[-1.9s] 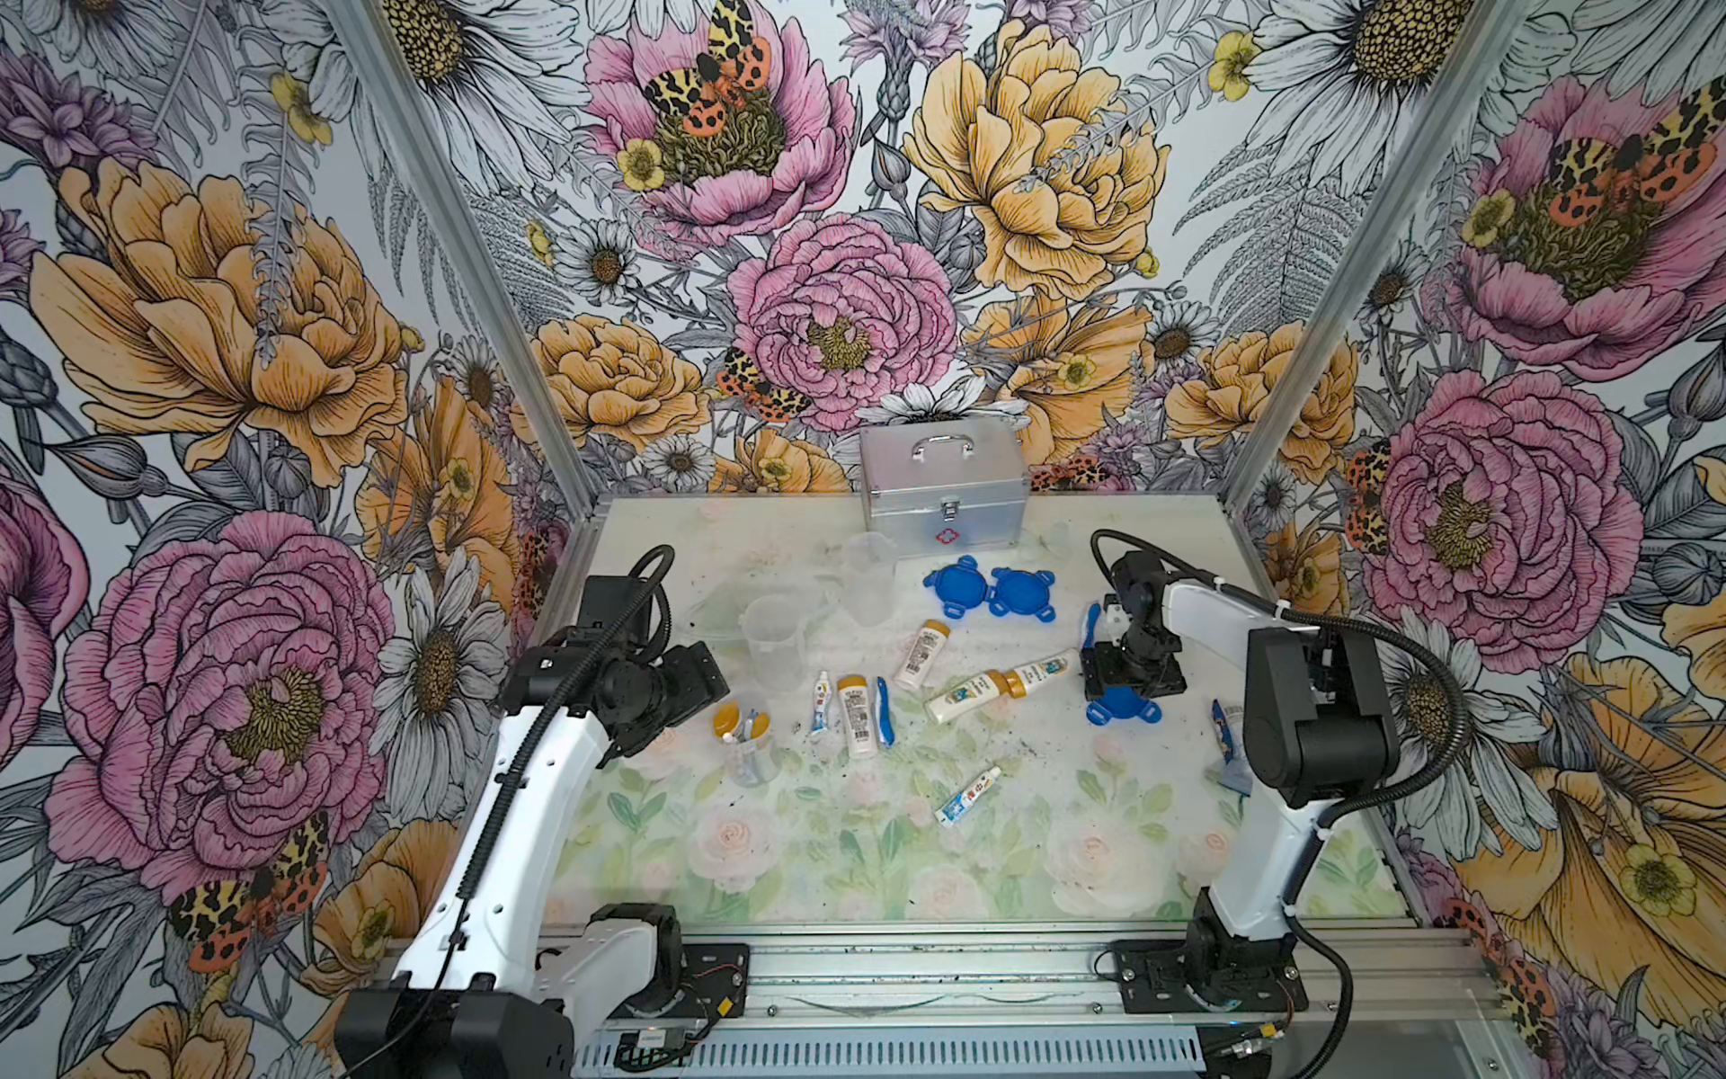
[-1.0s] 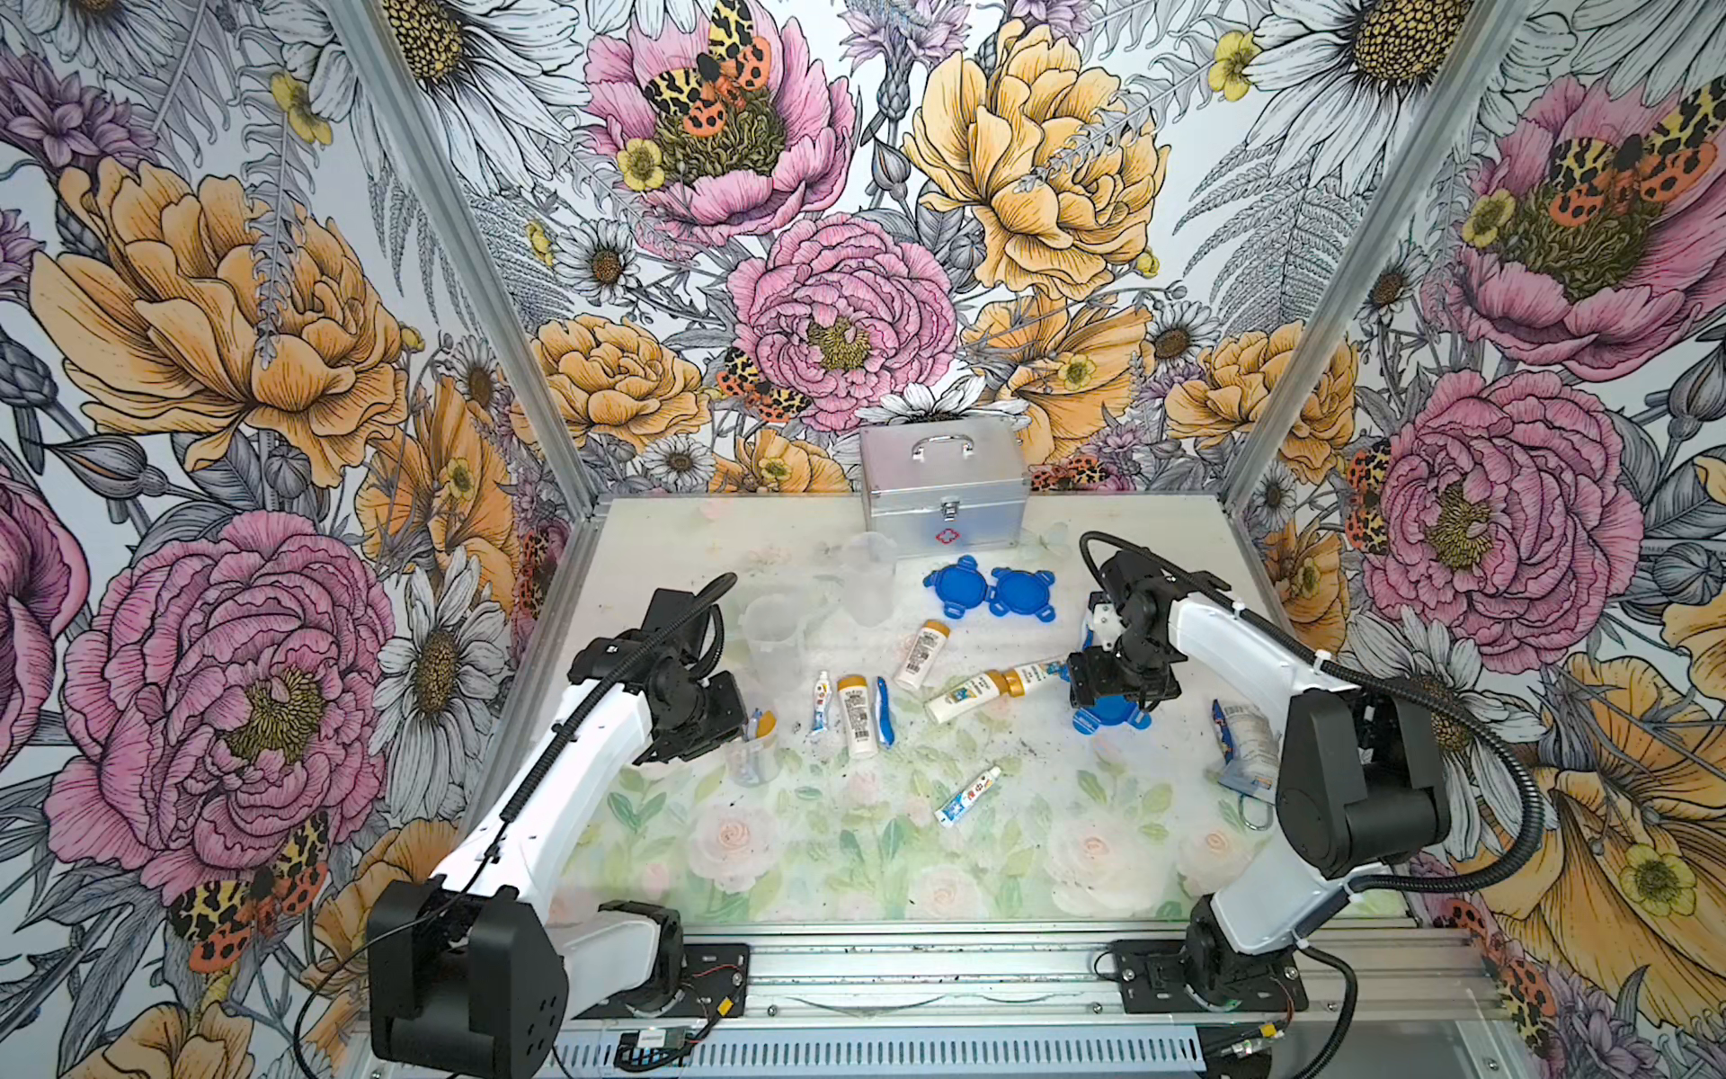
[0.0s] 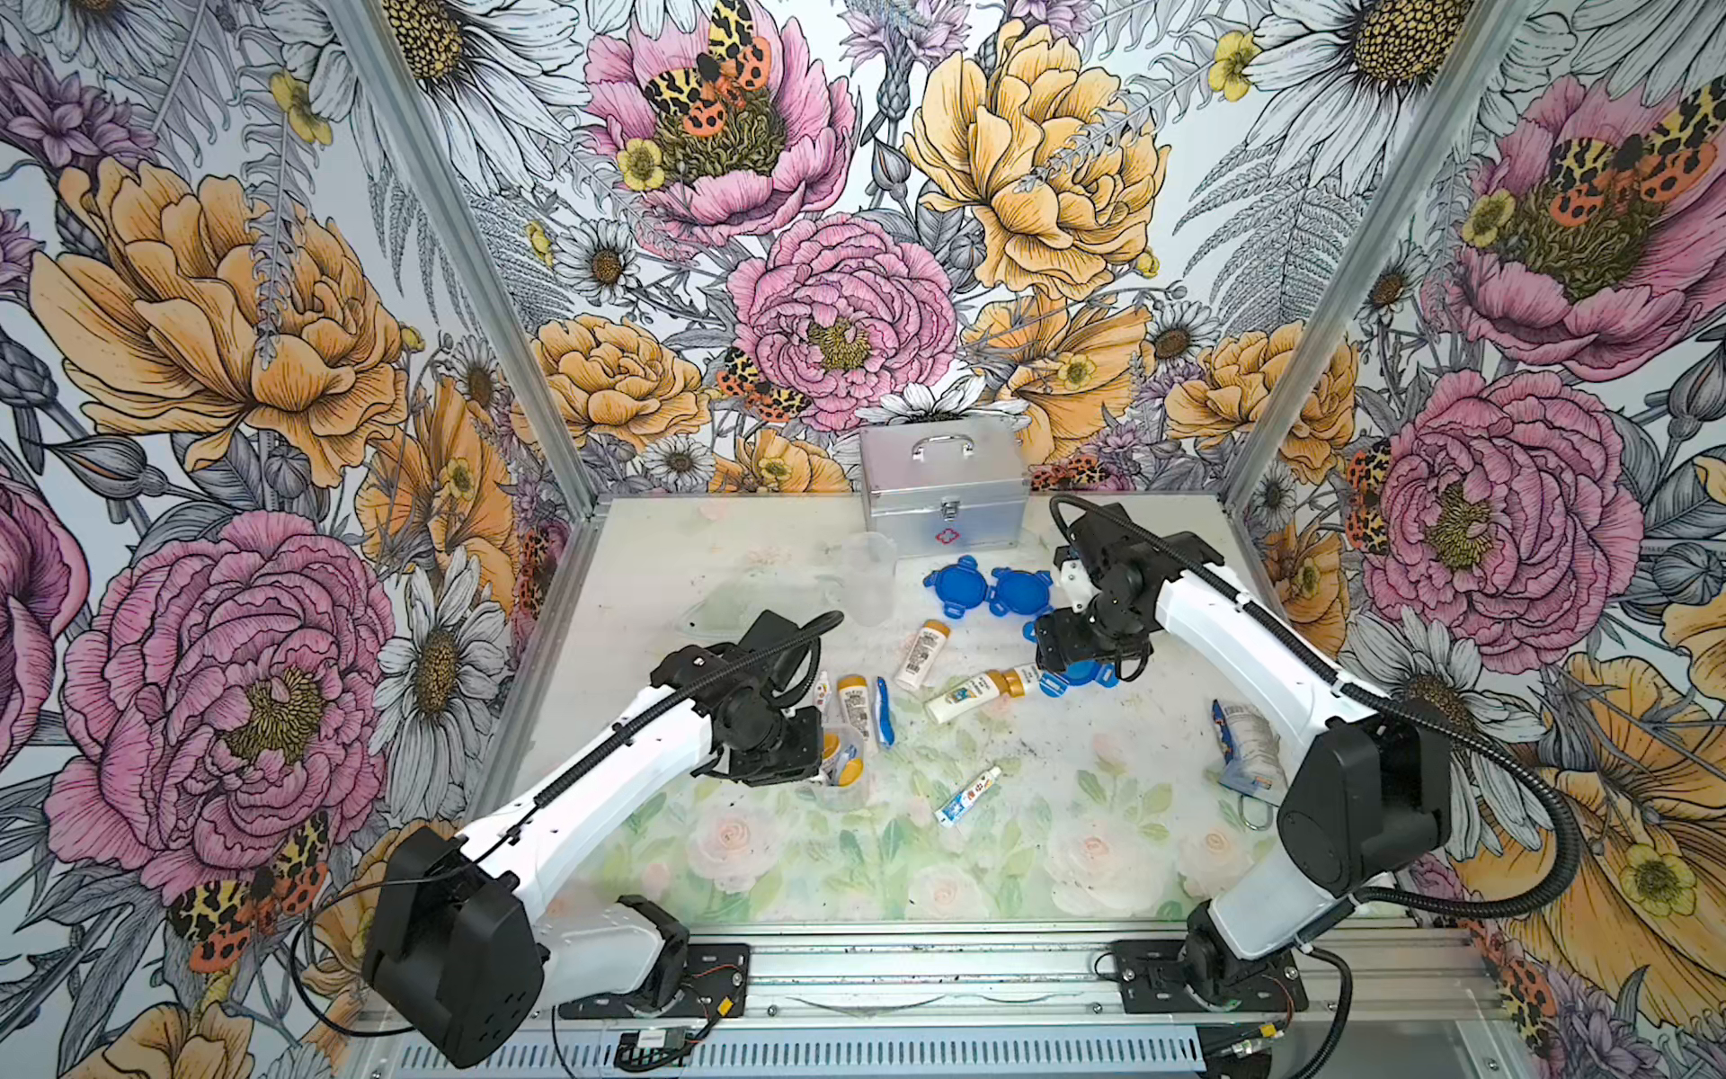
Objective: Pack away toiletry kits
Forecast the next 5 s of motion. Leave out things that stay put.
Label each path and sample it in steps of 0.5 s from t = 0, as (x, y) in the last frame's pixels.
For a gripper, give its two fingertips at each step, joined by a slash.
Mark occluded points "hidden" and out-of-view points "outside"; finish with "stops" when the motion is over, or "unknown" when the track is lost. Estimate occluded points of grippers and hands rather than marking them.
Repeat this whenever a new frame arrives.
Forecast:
blue clip-on lid: (1071, 658) (1026, 673) (982, 688) (907, 725) (865, 749) stops
robot's left gripper: (805, 773)/(816, 771) (830, 781)/(854, 777) (822, 768)/(867, 757) (729, 744)/(780, 714) (711, 746)/(769, 714) (708, 747)/(767, 716) (707, 752)/(767, 721) (705, 754)/(770, 720) (705, 755)/(773, 721) (768, 732)/(841, 723) (788, 729)/(859, 732)
robot's right gripper: (1041, 663)/(1100, 653) (1026, 678)/(1084, 662) (966, 708)/(1019, 679) (867, 736)/(927, 705) (840, 758)/(901, 724) (845, 765)/(905, 728) (845, 768)/(903, 729) (843, 769)/(903, 728) (832, 763)/(900, 718) (898, 735)/(963, 713) (893, 746)/(941, 736)

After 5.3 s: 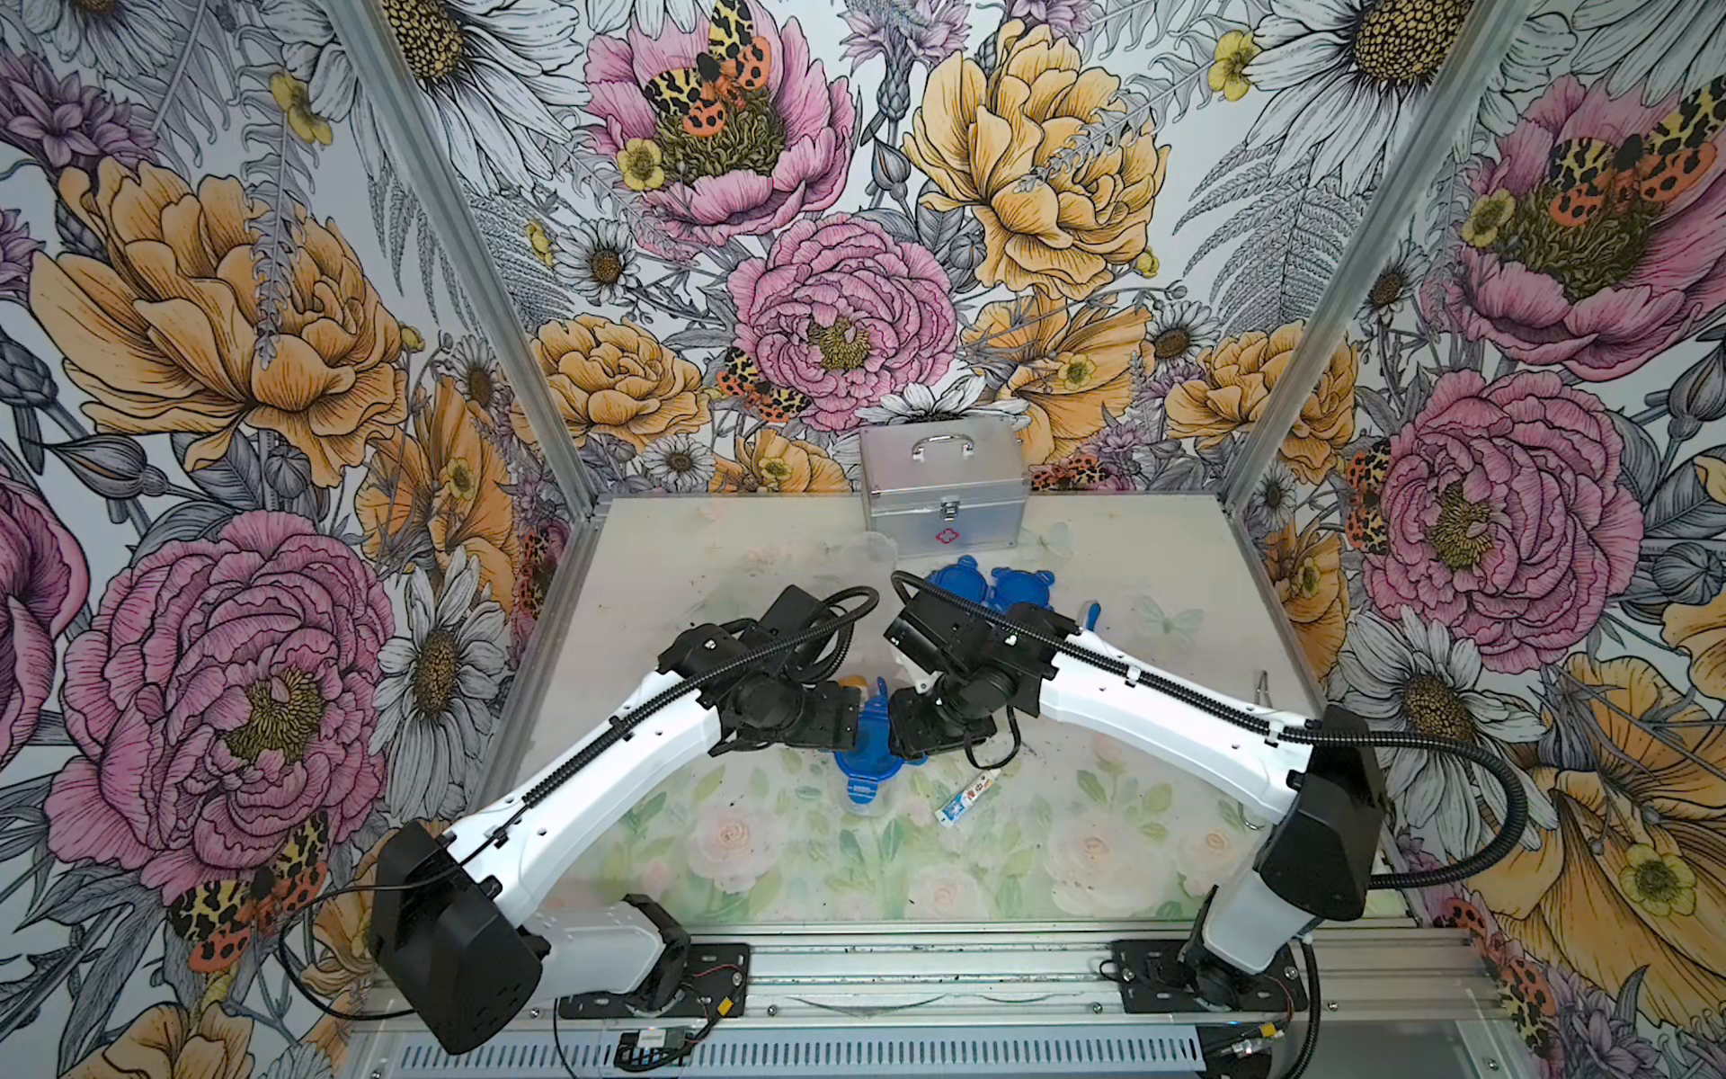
robot's left gripper: (786, 727)/(855, 731) (783, 735)/(849, 739) (777, 744)/(841, 747) (779, 742)/(841, 745) (782, 741)/(842, 743) (785, 732)/(841, 737) (805, 733)/(845, 738) (824, 742)/(861, 742) (826, 750)/(865, 740) (834, 762)/(872, 748) (827, 769)/(870, 754)
robot's right gripper: (893, 746)/(929, 739) (898, 746)/(924, 741) (893, 744)/(918, 740) (892, 740)/(914, 736) (892, 739)/(917, 734) (897, 737)/(927, 732) (895, 744)/(919, 740) (884, 748)/(907, 746) (875, 746)/(896, 749) (868, 732)/(889, 736) (874, 732)/(908, 736)

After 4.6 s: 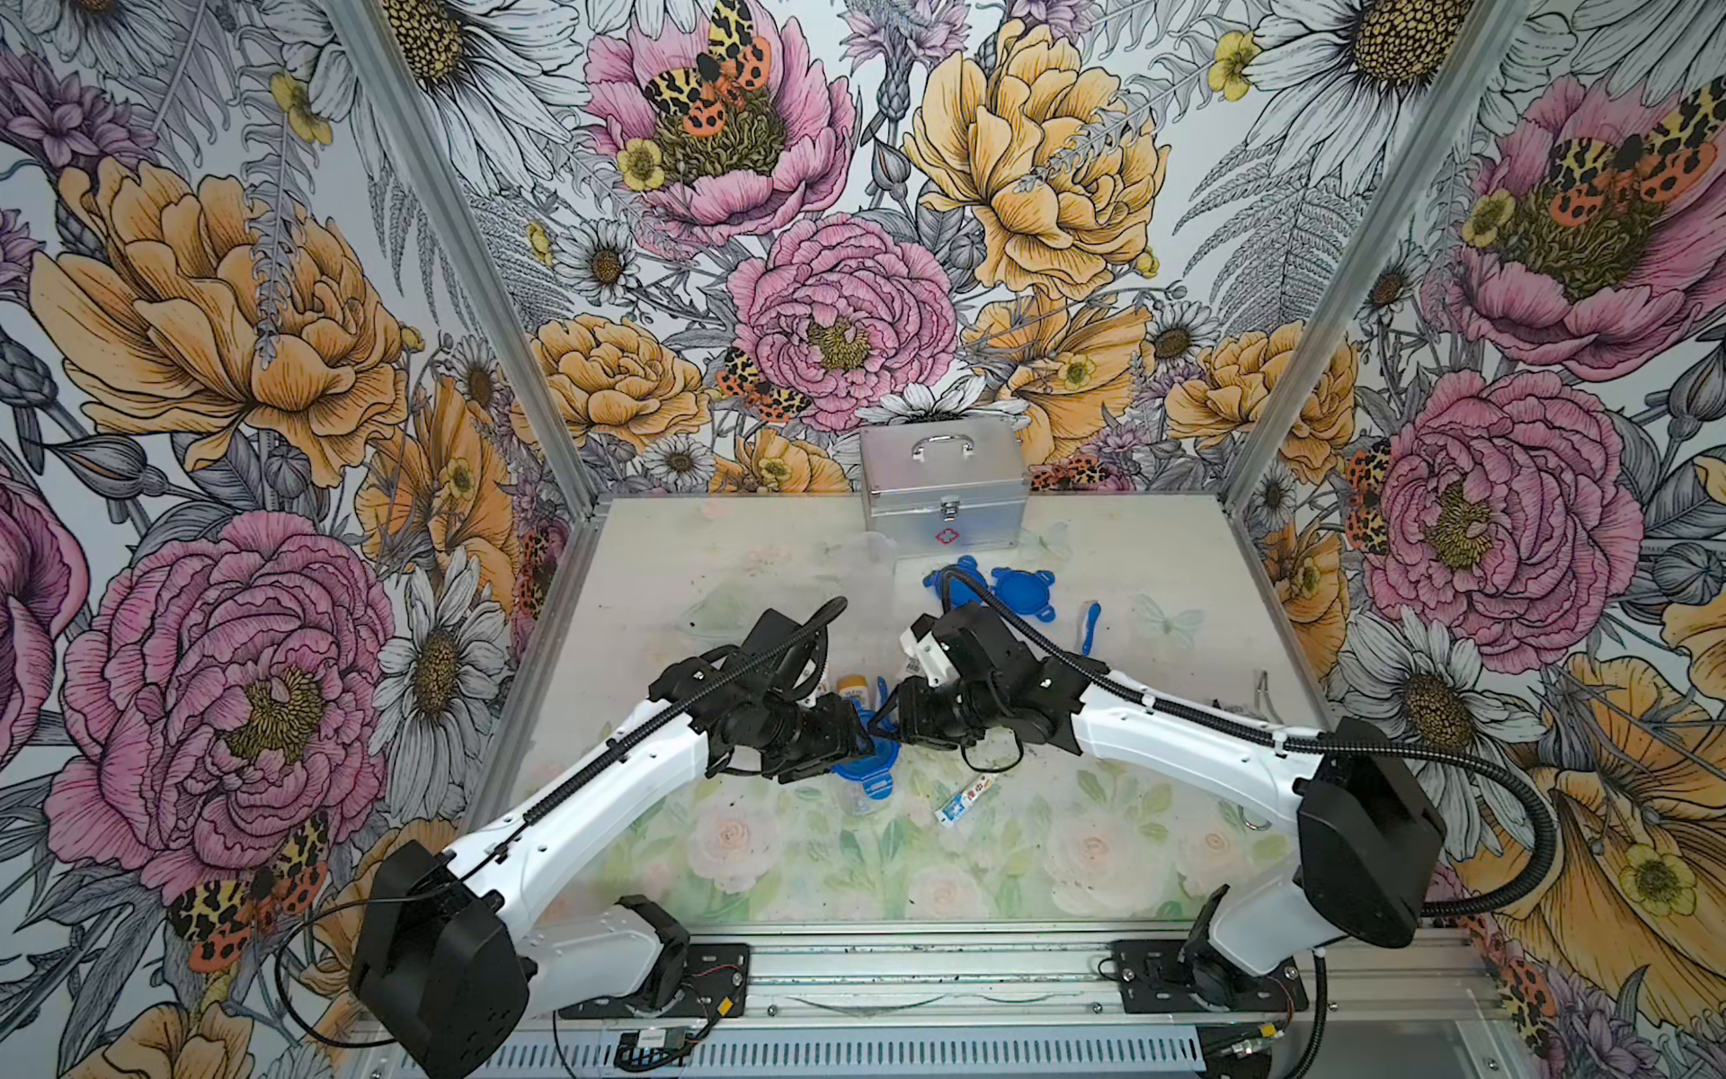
robot's left gripper: (835, 765)/(874, 751) (818, 761)/(864, 746) (824, 702)/(871, 699) (836, 705)/(880, 704) (840, 726)/(884, 726) (839, 737)/(882, 735) (839, 737)/(883, 735) (839, 738)/(882, 736) (840, 752)/(884, 748) (825, 762)/(896, 753) (838, 729)/(918, 731)
robot's right gripper: (868, 730)/(889, 734) (878, 735)/(913, 739) (879, 776)/(912, 773) (883, 772)/(907, 771) (908, 775)/(931, 775) (920, 775)/(944, 776) (913, 788)/(936, 787) (910, 783)/(932, 782) (906, 771)/(927, 771) (918, 780)/(940, 782) (960, 738)/(1008, 751)

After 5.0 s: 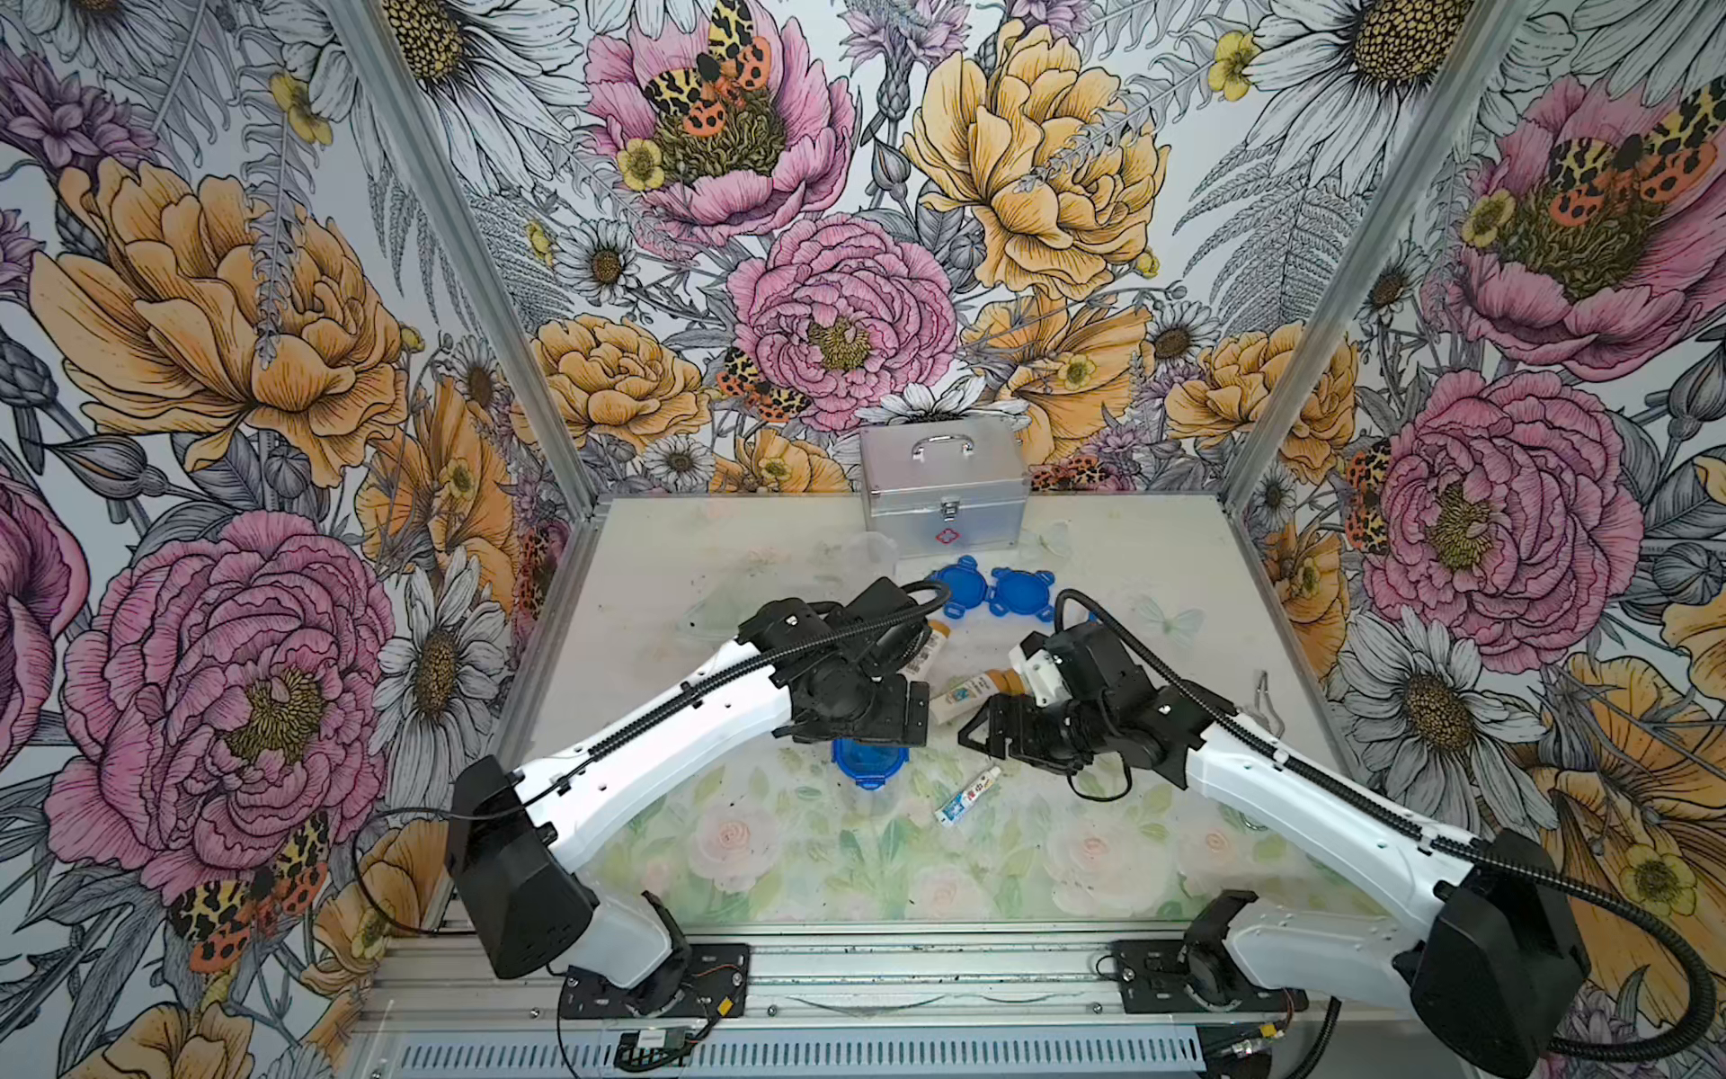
blue clip-on lid: (871, 753) (868, 753) (868, 753) (870, 755) (871, 753) (856, 750) (785, 703) (701, 645) (654, 601) (660, 587) (658, 585)
clear container with toiletries: (871, 769) (871, 769) (871, 769) (871, 769) (871, 769) (858, 764) (790, 721) (709, 668) (665, 628) (670, 614) (669, 612)
robot's left gripper: (838, 729)/(918, 731) (836, 730)/(916, 734) (833, 733)/(912, 737) (836, 745)/(913, 748) (840, 747)/(910, 748) (832, 744)/(902, 742) (696, 745)/(767, 723) (612, 683)/(678, 651) (635, 604)/(693, 581) (631, 601)/(695, 578) (619, 573)/(690, 554)
robot's right gripper: (960, 738)/(1008, 751) (983, 733)/(1038, 749) (984, 735)/(1040, 751) (994, 725)/(1050, 742) (1004, 718)/(1060, 736) (1009, 711)/(1066, 728) (1001, 683)/(1059, 697) (967, 670)/(1025, 677) (975, 663)/(1035, 671) (981, 663)/(1044, 671) (978, 649)/(1041, 656)

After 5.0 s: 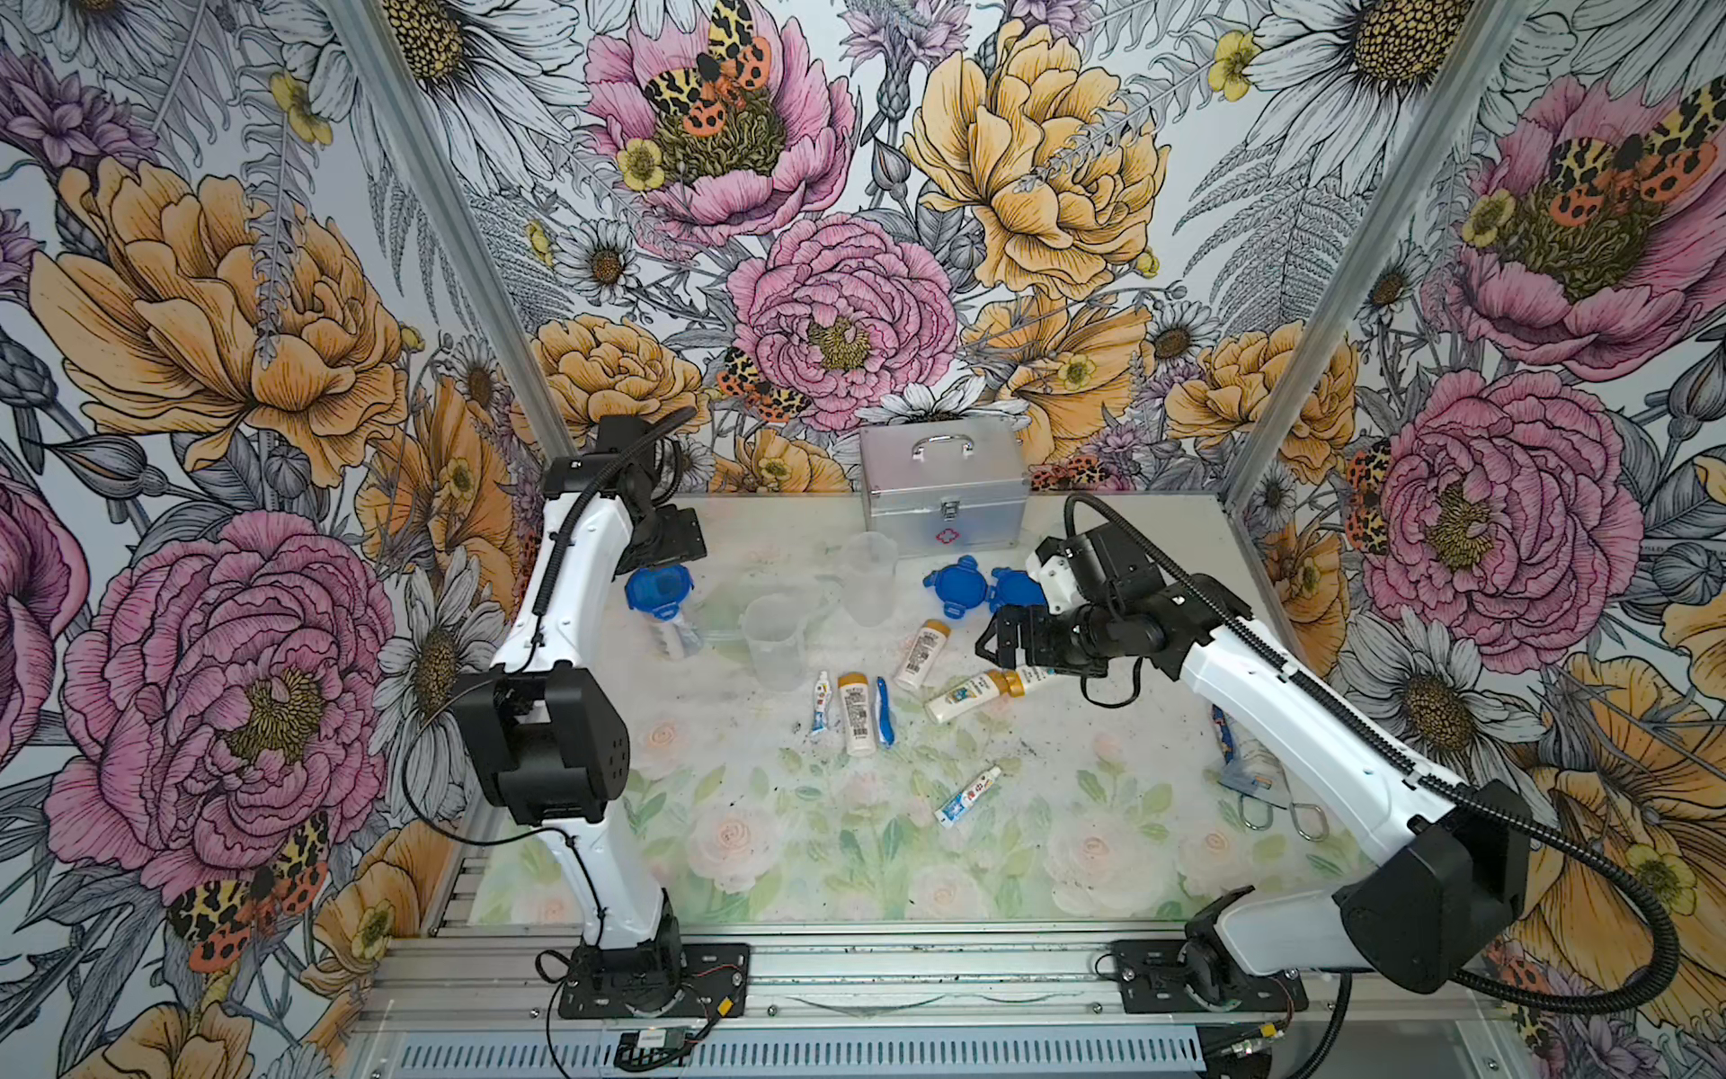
clear plastic cup: (774, 642) (774, 642) (774, 642) (772, 653) (791, 713) (836, 767) (860, 783) stops
robot's left gripper: (619, 573)/(690, 554) (725, 610)/(780, 601) (740, 633)/(779, 628) (760, 647)/(768, 646) (776, 677)/(785, 677) (835, 769)/(844, 770) (852, 789)/(865, 791) (847, 799)/(869, 801) (822, 807)/(871, 806) (811, 800)/(870, 795) (800, 776)/(862, 764)
robot's right gripper: (978, 649)/(1041, 656) (984, 669)/(1050, 675) (993, 680)/(1059, 687) (1004, 686)/(1071, 694) (1015, 718)/(1084, 727) (992, 747)/(1060, 754) (975, 731)/(1038, 739) (961, 705)/(1021, 719) (939, 687)/(997, 702) (935, 702)/(984, 704) (956, 706)/(974, 705)

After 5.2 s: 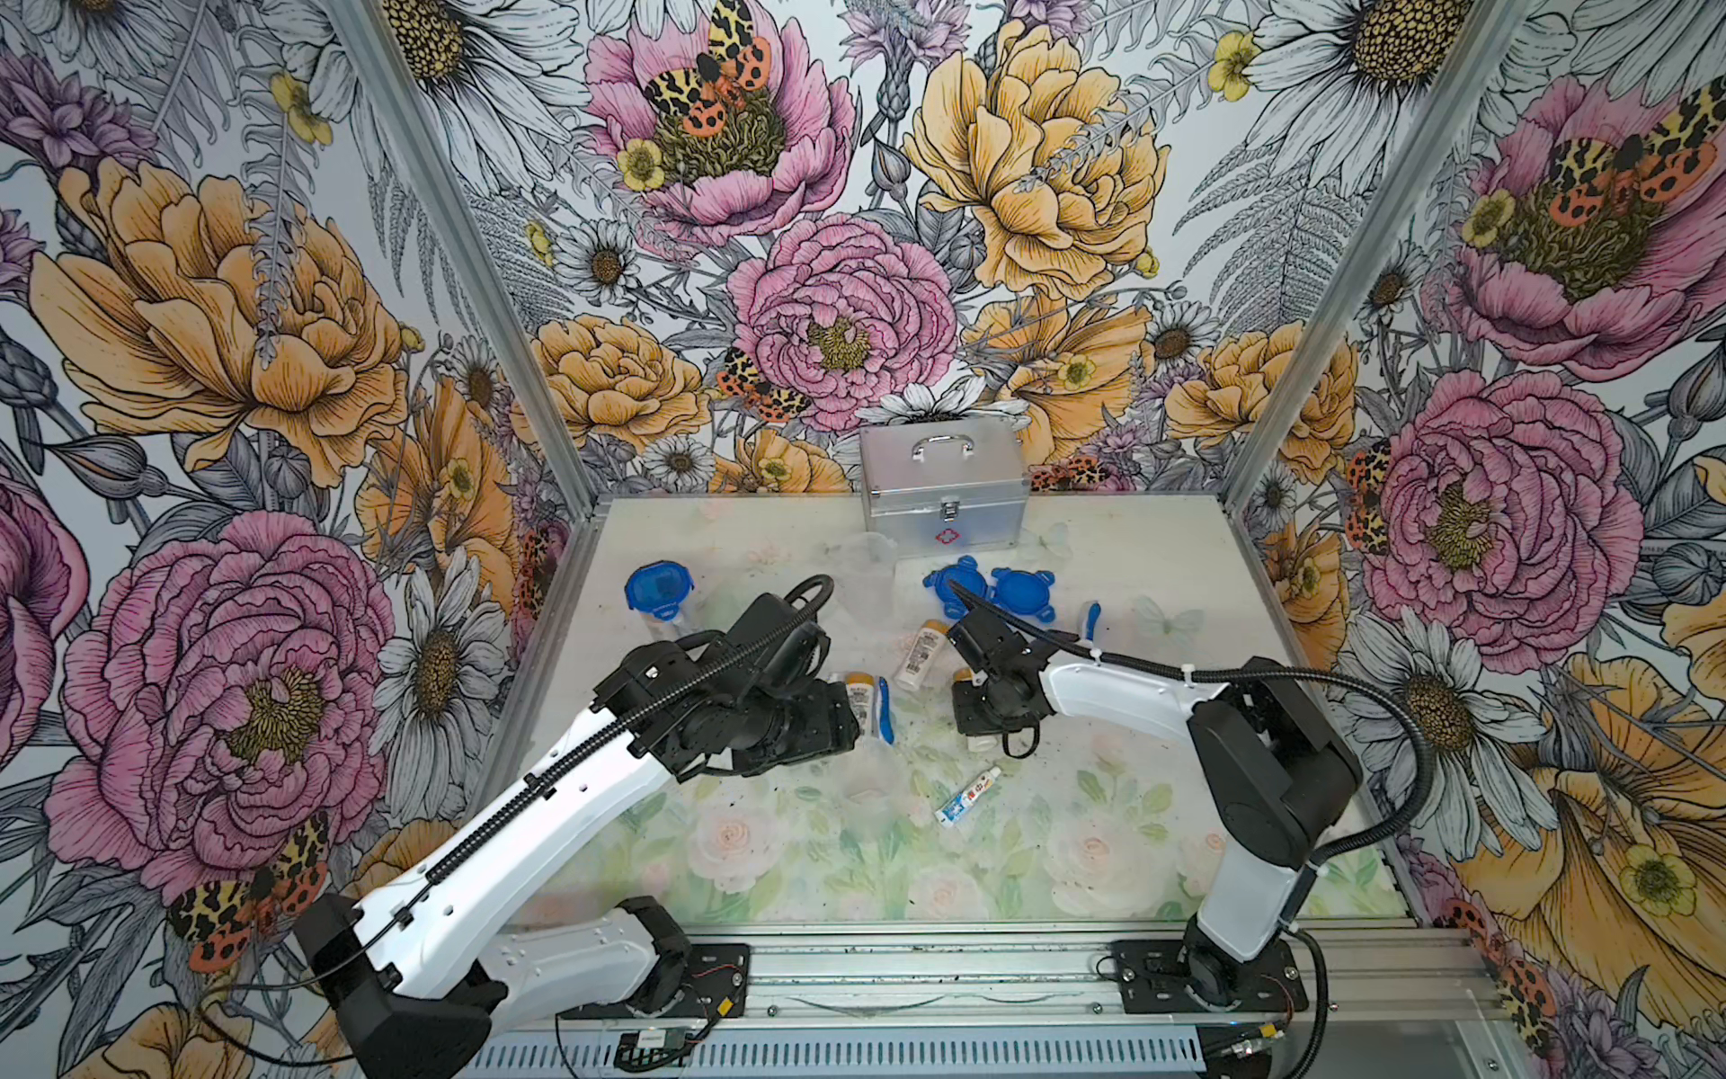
white bottle with orange cap: (971, 699) (912, 701) (863, 718) (850, 721) (843, 731) (860, 753) hidden hidden hidden hidden (871, 769)
robot's left gripper: (796, 747)/(856, 731) (802, 706)/(865, 682) (824, 708)/(874, 685) (848, 712)/(866, 702) (846, 715)/(860, 712) (849, 709)/(864, 711) (863, 733)/(878, 739) (868, 749)/(883, 756) (868, 751)/(888, 760) (861, 741)/(888, 748) (814, 722)/(847, 722)
robot's right gripper: (964, 721)/(982, 719) (908, 736)/(925, 725) (863, 750)/(878, 737) (842, 754)/(856, 740) (847, 764)/(890, 727) (939, 716)/(990, 712) (936, 716)/(989, 722) (932, 711)/(983, 719) (910, 709)/(956, 715) (884, 708)/(925, 713) (871, 706)/(904, 710)

